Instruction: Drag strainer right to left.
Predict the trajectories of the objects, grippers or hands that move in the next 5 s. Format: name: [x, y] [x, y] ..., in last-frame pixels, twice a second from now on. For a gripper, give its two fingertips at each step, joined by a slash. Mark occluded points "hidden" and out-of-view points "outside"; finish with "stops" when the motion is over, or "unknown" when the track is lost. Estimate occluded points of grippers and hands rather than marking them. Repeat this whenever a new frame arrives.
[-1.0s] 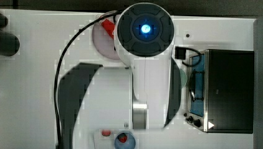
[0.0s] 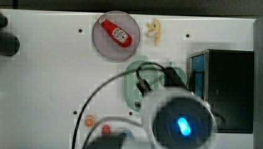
green oval strainer: [141, 86] [141, 86] [141, 86] [141, 86] [132, 87] [123, 87] [113, 87] [96, 89] [80, 89] [67, 87] [57, 86]
gripper: [160, 113]/[144, 89] [141, 104]/[134, 85] [136, 97]/[132, 78] [133, 99]/[131, 83] [123, 100]/[121, 84] [116, 100]/[114, 84] [102, 101]/[102, 84] [86, 104]/[85, 87] [69, 100]/[70, 84] [57, 101]/[57, 84] [47, 99]/[48, 82]

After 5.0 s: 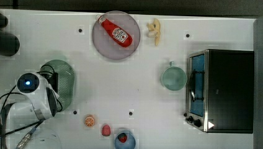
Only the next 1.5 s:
gripper: [47, 99]/[48, 82] [47, 102]/[47, 85] [58, 94]/[51, 75] [140, 72]/[123, 46]

